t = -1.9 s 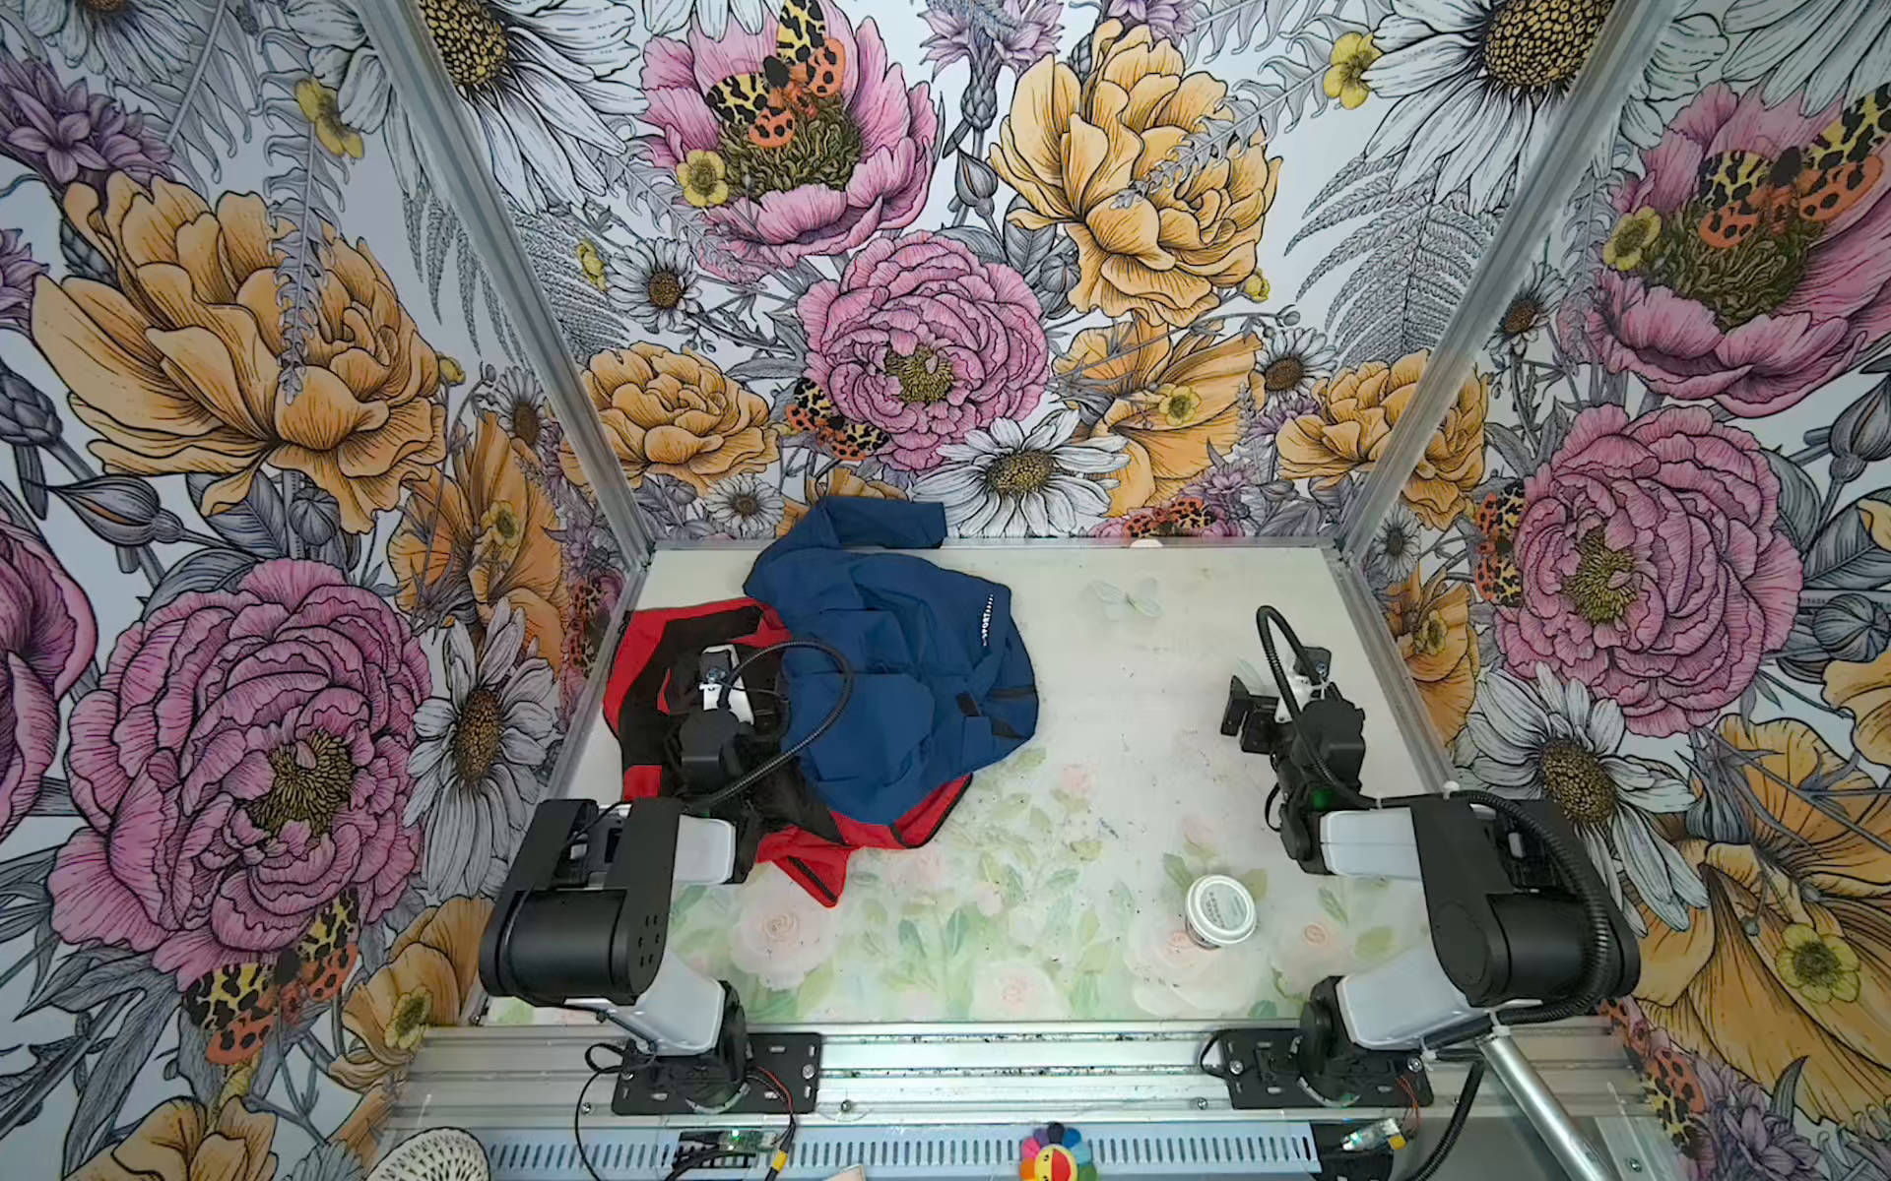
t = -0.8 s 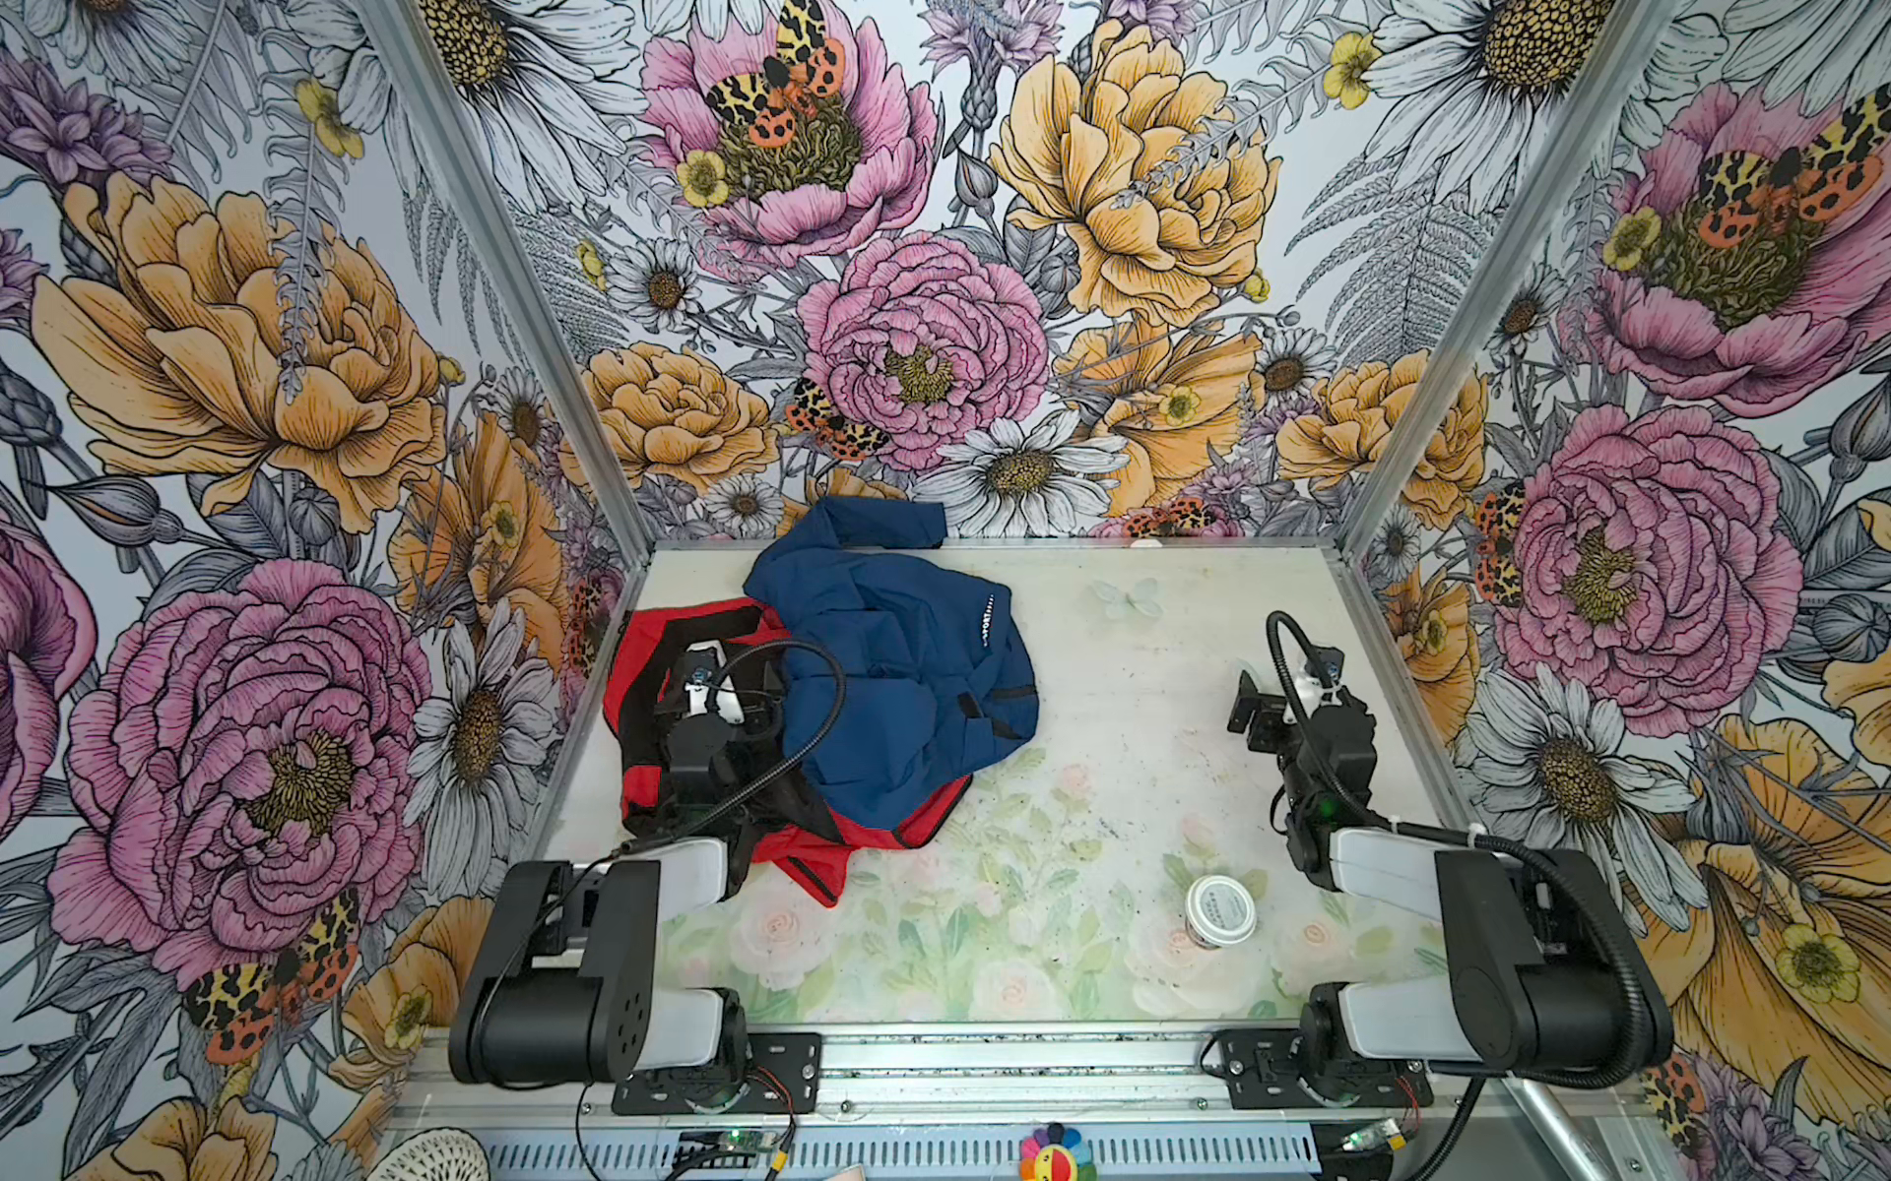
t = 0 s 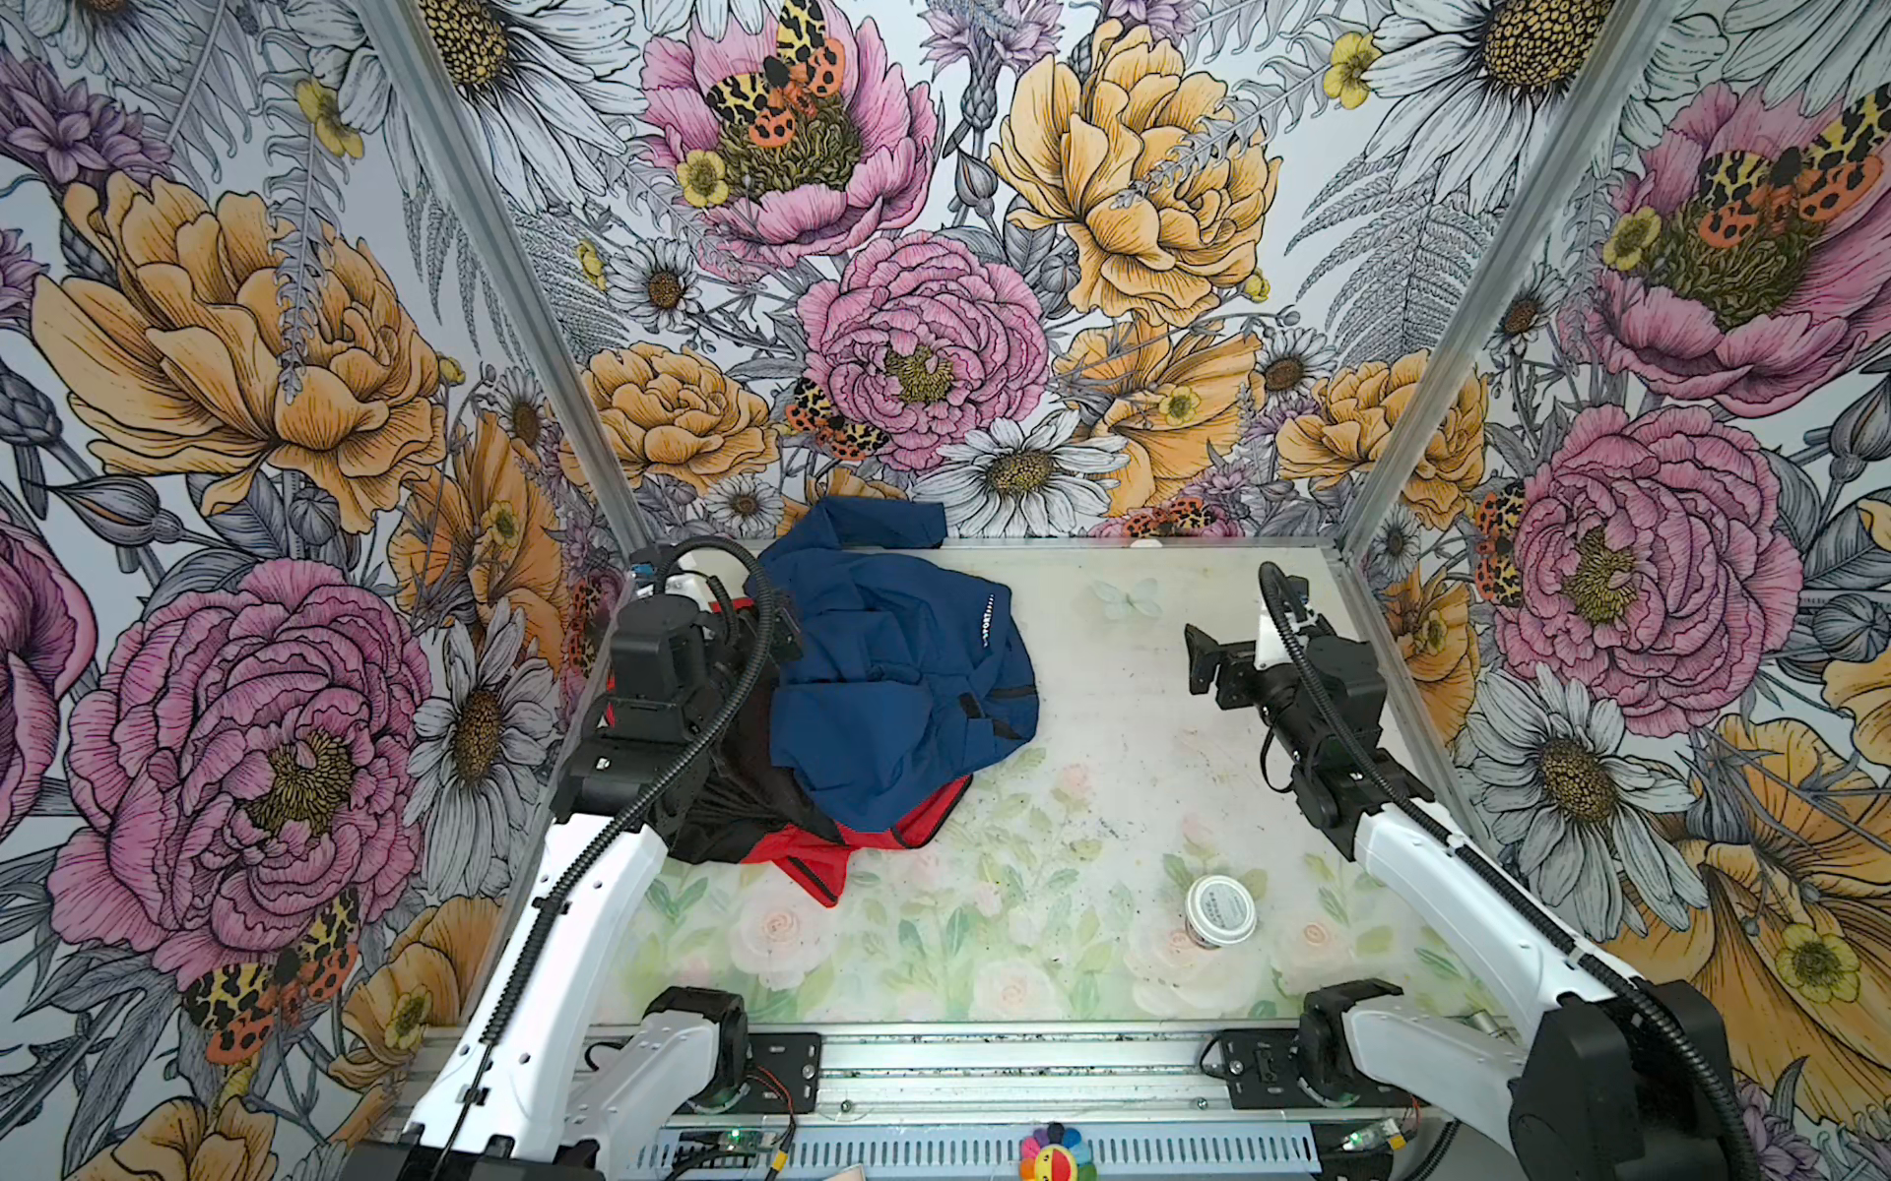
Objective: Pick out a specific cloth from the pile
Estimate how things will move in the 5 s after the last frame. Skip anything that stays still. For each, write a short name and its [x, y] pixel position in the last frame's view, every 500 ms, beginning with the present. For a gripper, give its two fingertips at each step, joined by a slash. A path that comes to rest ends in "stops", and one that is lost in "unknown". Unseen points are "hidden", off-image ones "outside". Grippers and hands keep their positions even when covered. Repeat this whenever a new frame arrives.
blue jacket: [892, 661] [892, 661] [898, 655] [869, 644] [844, 633] [836, 623] [834, 623] stops
left gripper: [739, 599]/[792, 629] [824, 644]/[854, 682] [830, 644]/[845, 673] [789, 606]/[801, 626] [755, 575]/[764, 587] [748, 573]/[756, 585] [748, 573]/[756, 585] [748, 573]/[756, 585] [745, 577]/[754, 589] stops
right gripper: [1188, 629]/[1256, 623] [1152, 638]/[1176, 691] [1143, 644]/[1170, 700] [1075, 681]/[1111, 736] [998, 733]/[1043, 784] [887, 841]/[940, 883] [879, 825]/[923, 874] [859, 831]/[901, 874] [830, 867]/[867, 903] [841, 862]/[867, 895] [887, 829]/[904, 854]

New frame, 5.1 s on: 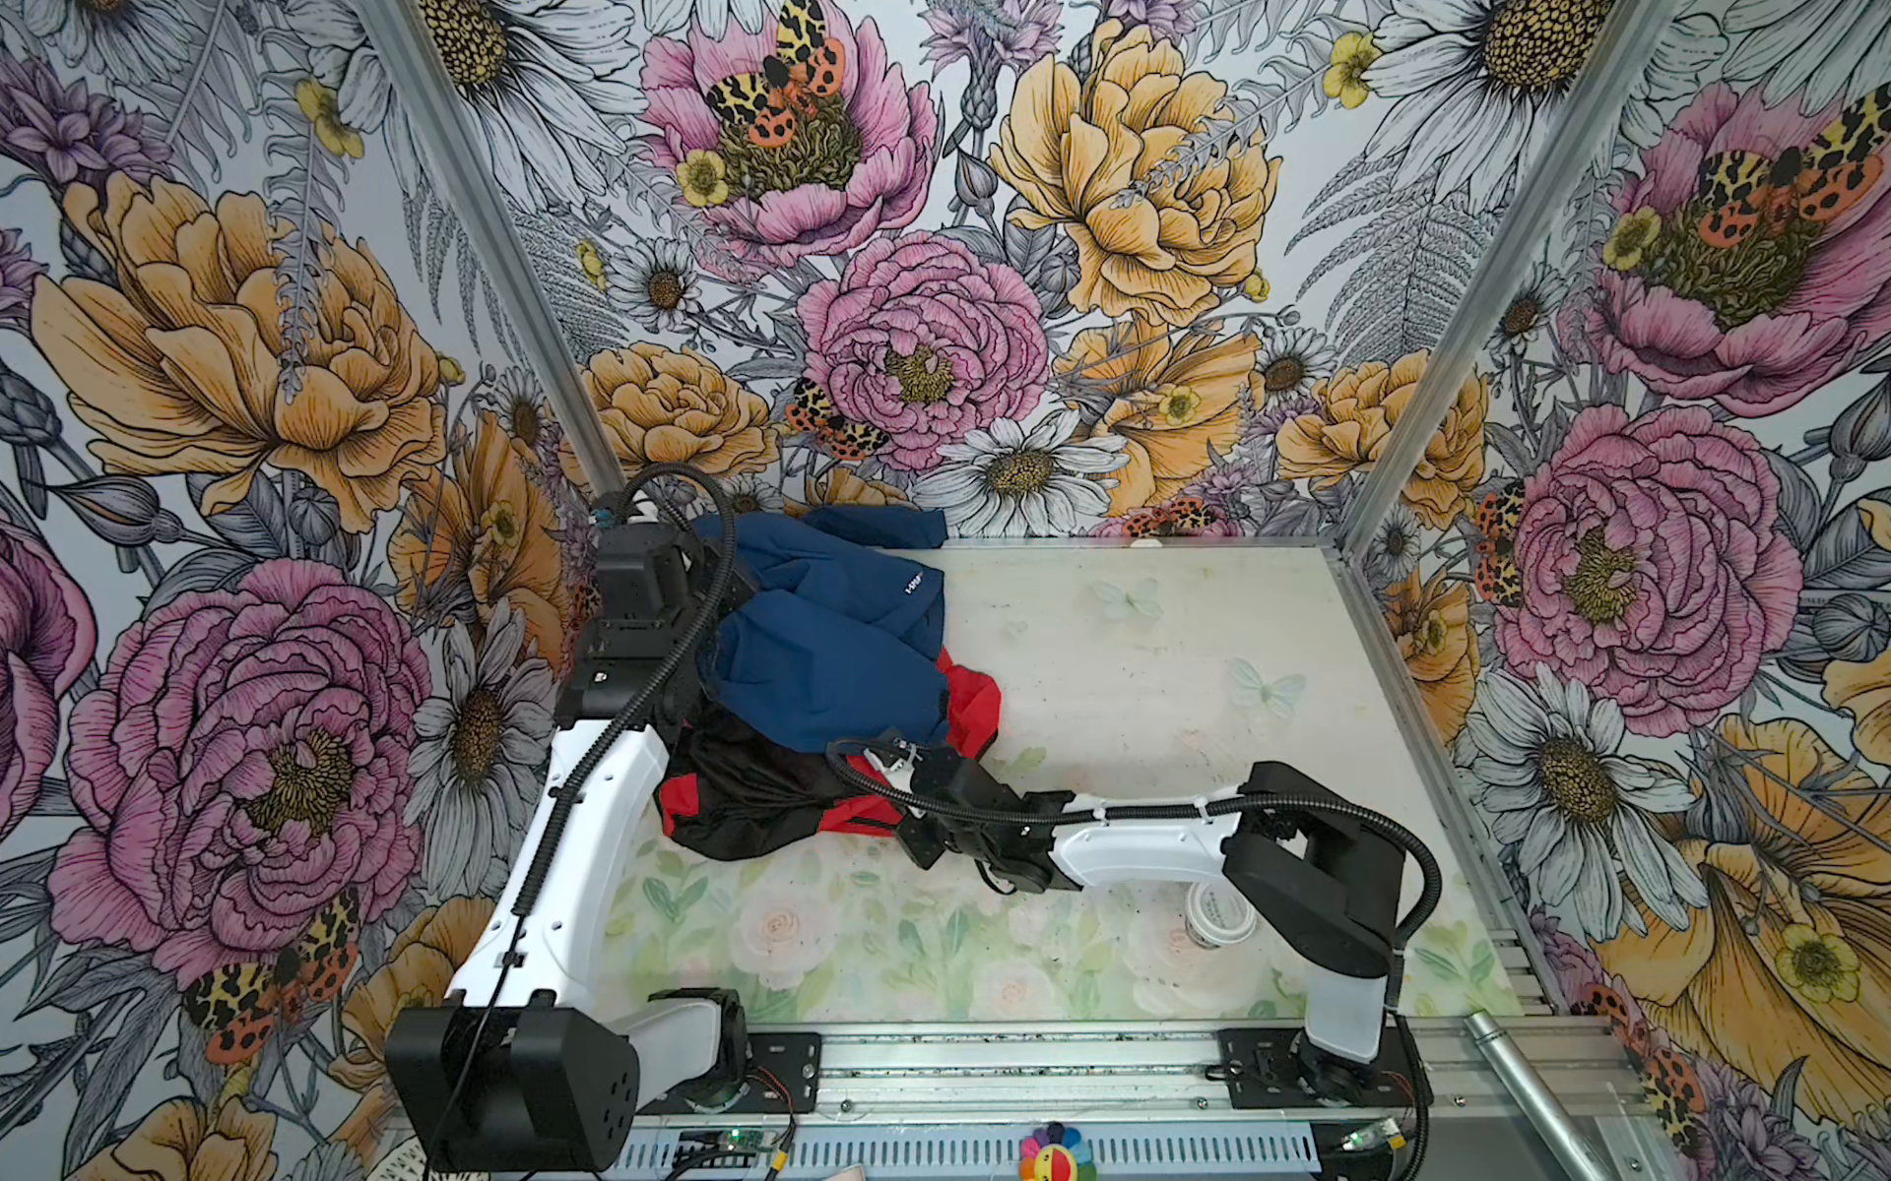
blue jacket: [818, 623] [818, 617] [821, 614] [819, 622] [812, 636] [805, 649] [800, 656] [796, 661] stops
red and black jacket: [804, 744] [824, 741] [836, 738] [891, 727] [959, 716] [1044, 697] [1128, 667] [1213, 641] [1264, 628] [1262, 632] [1232, 655]
left gripper: [730, 582]/[739, 593] [721, 582]/[730, 593] [715, 582]/[724, 593] [714, 596]/[723, 608] [718, 613]/[727, 625] [718, 621]/[727, 633] [718, 625]/[727, 636] [718, 629]/[727, 641] [718, 634]/[727, 646] [718, 641]/[727, 652] [718, 650]/[727, 661]
right gripper: [898, 821]/[913, 844] [949, 759]/[960, 779] [1004, 682]/[1013, 700] [1063, 642]/[1068, 660] [1119, 621]/[1121, 639] [1196, 596]/[1196, 614] [1291, 573]/[1291, 591] [1368, 542]/[1368, 560] [1394, 520]/[1394, 537] [1362, 520]/[1362, 537] [1285, 573]/[1285, 590]

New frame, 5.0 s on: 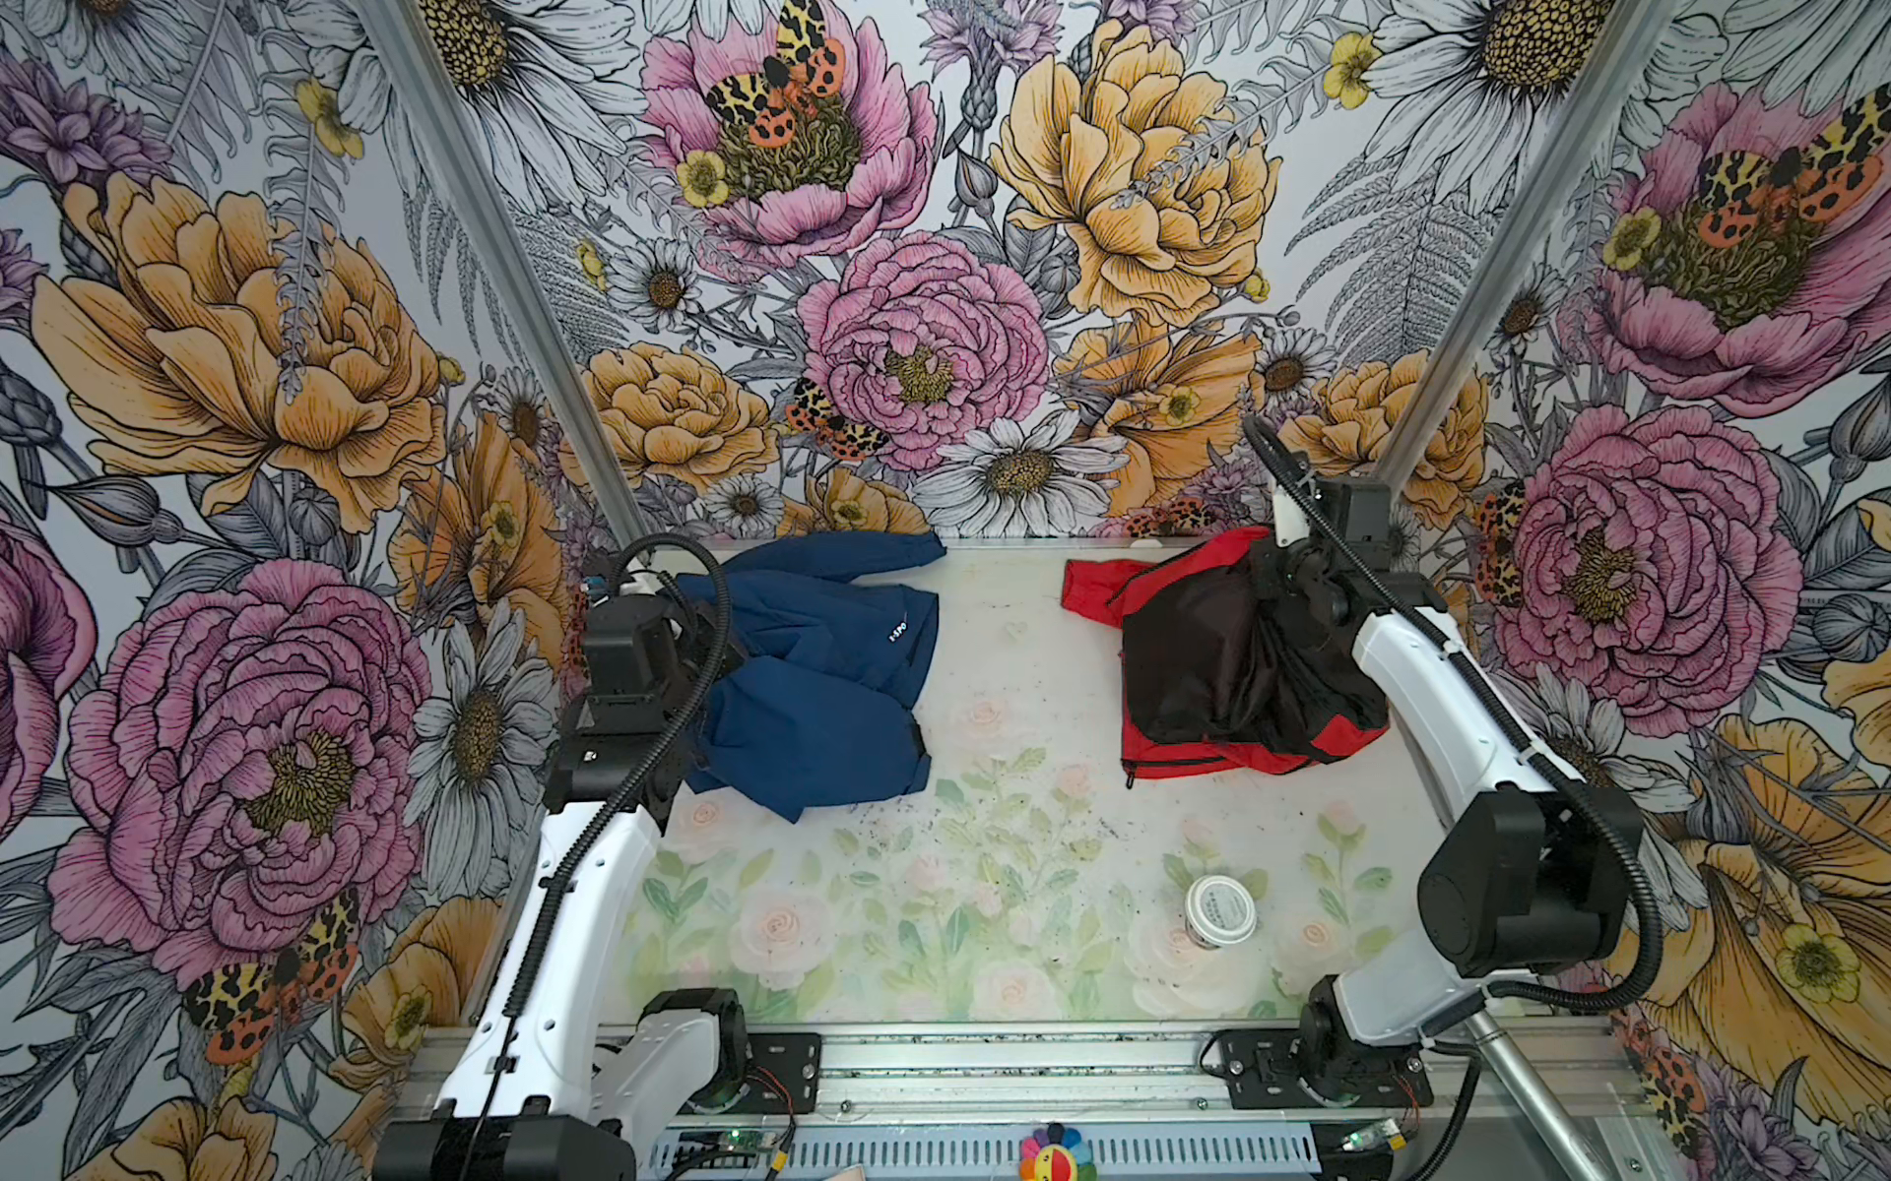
blue jacket: [795, 670] [795, 679] [795, 682] [792, 691] [792, 708] [785, 714] [781, 719] stops
red and black jacket: [1232, 655] [1200, 664] stops
left gripper: [718, 650]/[727, 661] [718, 667]/[727, 679] [718, 679]/[727, 691] [718, 703]/[727, 715] [715, 730]/[724, 742] [682, 657]/[721, 700] [693, 667]/[740, 712] [718, 704]/[763, 741] [697, 709]/[760, 732] [606, 741]/[718, 715] [638, 750]/[744, 726]
right gripper: [1285, 573]/[1285, 590] [1179, 655]/[1185, 667] [1167, 658]/[1182, 676] [1164, 632]/[1185, 673] [1186, 602]/[1205, 651] [1193, 596]/[1209, 647] [1196, 600]/[1209, 651] [1198, 605]/[1211, 655] [1206, 615]/[1220, 667] [1238, 649]/[1247, 711] [1262, 673]/[1279, 723]

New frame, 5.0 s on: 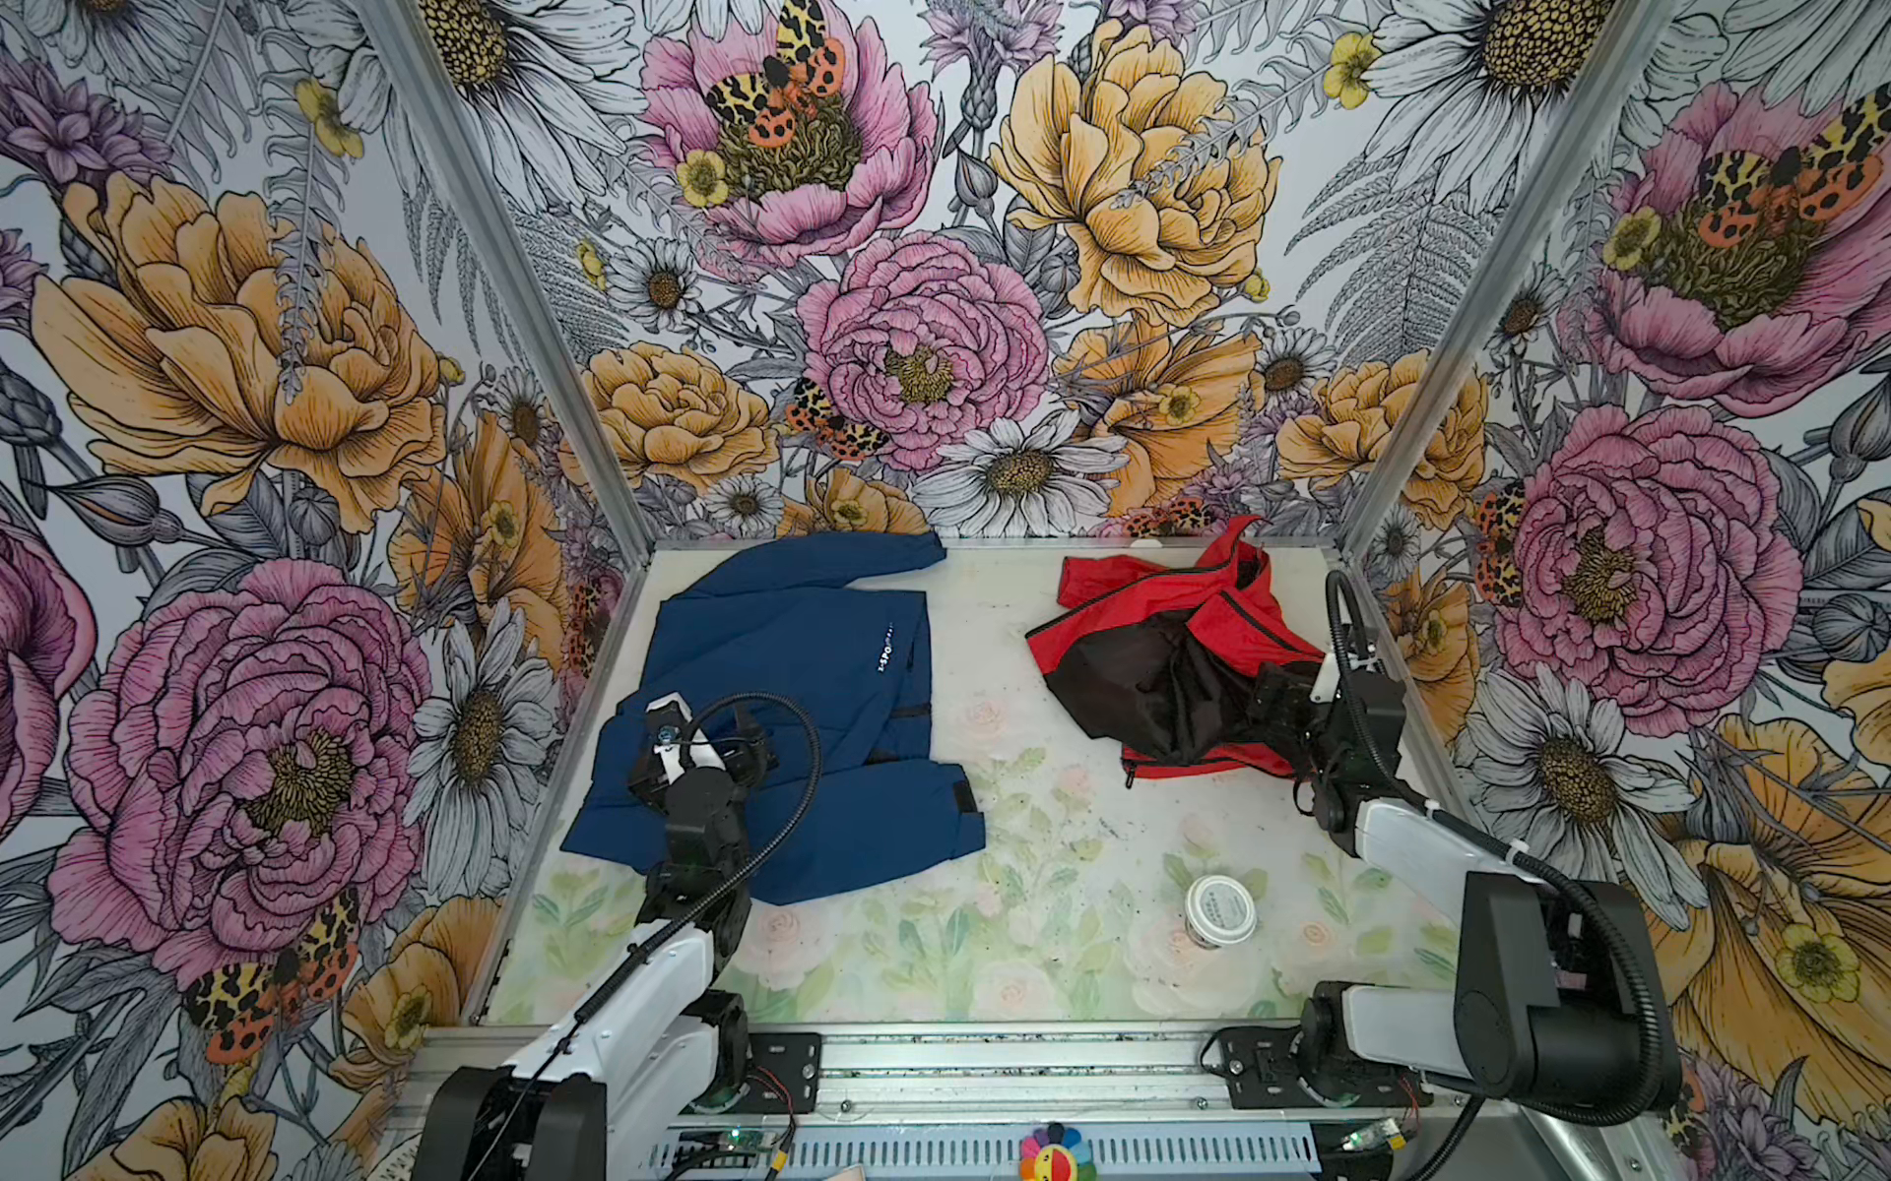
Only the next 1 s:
left gripper: [638, 750]/[744, 726] [659, 729]/[762, 709] [674, 697]/[772, 691]
right gripper: [1262, 673]/[1279, 723] [1250, 691]/[1306, 703] [1240, 693]/[1311, 685]

